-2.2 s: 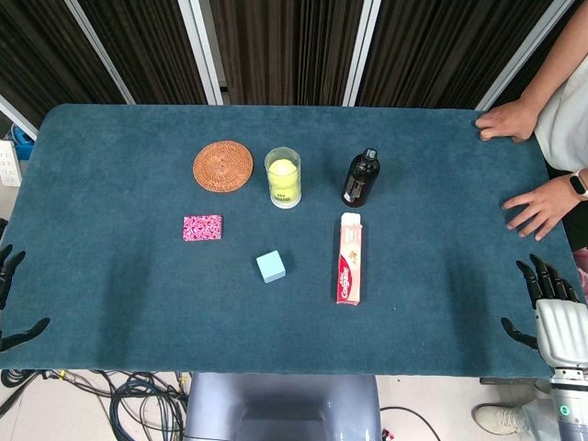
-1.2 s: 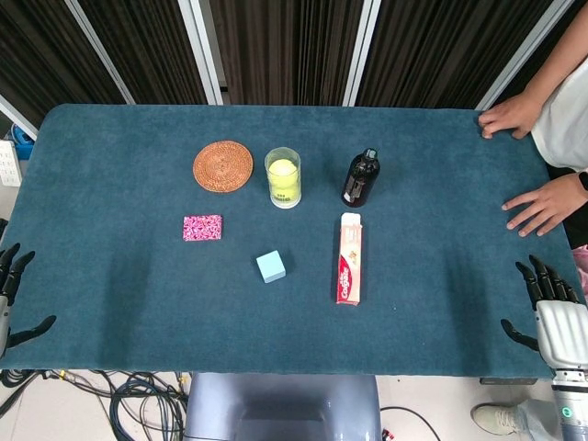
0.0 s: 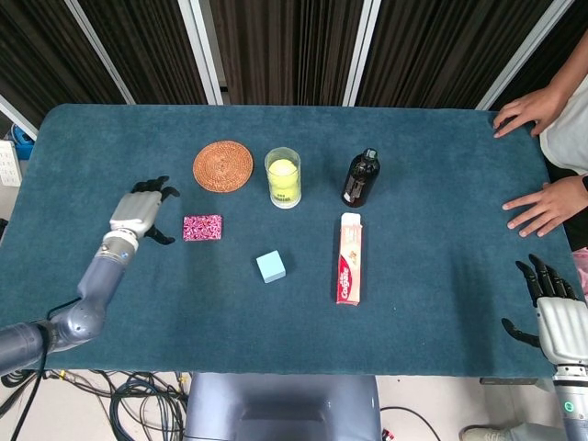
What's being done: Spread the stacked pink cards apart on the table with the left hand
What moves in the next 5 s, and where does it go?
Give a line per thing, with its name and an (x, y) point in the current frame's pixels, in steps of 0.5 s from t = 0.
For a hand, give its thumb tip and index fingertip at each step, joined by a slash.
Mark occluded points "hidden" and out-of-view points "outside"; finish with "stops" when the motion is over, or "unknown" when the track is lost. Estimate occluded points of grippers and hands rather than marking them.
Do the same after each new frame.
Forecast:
pink patterned cards: (202, 227) (202, 227) (202, 227) (202, 227) (203, 227) (203, 227) (201, 226) (200, 228) (197, 248) (186, 268) (204, 268)
pink patterned cards: (202, 228) (202, 228) (202, 228) (202, 228) (203, 228) (203, 227) (201, 226) (200, 229) (197, 248) (186, 268) (204, 269)
left robot hand: (174, 240)/(178, 195) (187, 244)/(192, 205) (195, 243)/(199, 208) (198, 242)/(201, 210) (201, 242)/(204, 214) (201, 241)/(204, 215) (199, 240)/(202, 214) (198, 243)/(201, 216) (195, 263)/(199, 234) (182, 284)/(188, 253) (202, 285)/(206, 255)

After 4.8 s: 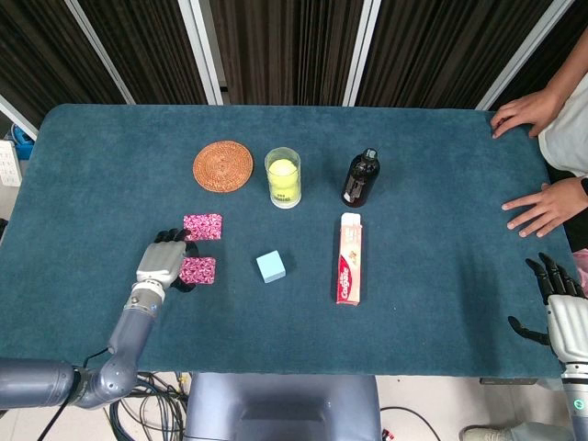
pink patterned cards: (195, 270) (218, 266) (221, 269) (222, 268) (222, 267) (222, 268) (222, 268) (223, 268) (223, 267) (223, 264) (223, 253)
pink patterned cards: (195, 270) (218, 266) (221, 269) stops
left robot hand: (193, 287)/(197, 256) (216, 282)/(220, 253) (219, 285)/(223, 256) (220, 283)/(224, 255) (220, 283)/(225, 251) (220, 283)/(225, 254) (219, 283)/(224, 255) (219, 283)/(224, 255) (219, 281)/(224, 254) (219, 280)/(223, 252) (220, 268)/(224, 239)

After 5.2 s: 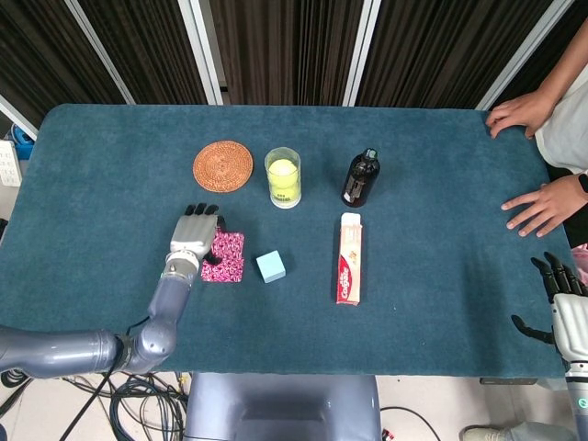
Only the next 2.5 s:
pink patterned cards: (223, 245) (241, 225) (255, 225) stops
left robot hand: (220, 261)/(224, 232) (238, 240)/(241, 213) (251, 241)/(254, 214) (252, 244)/(257, 205) (235, 241)/(244, 193) (154, 264)/(160, 206)

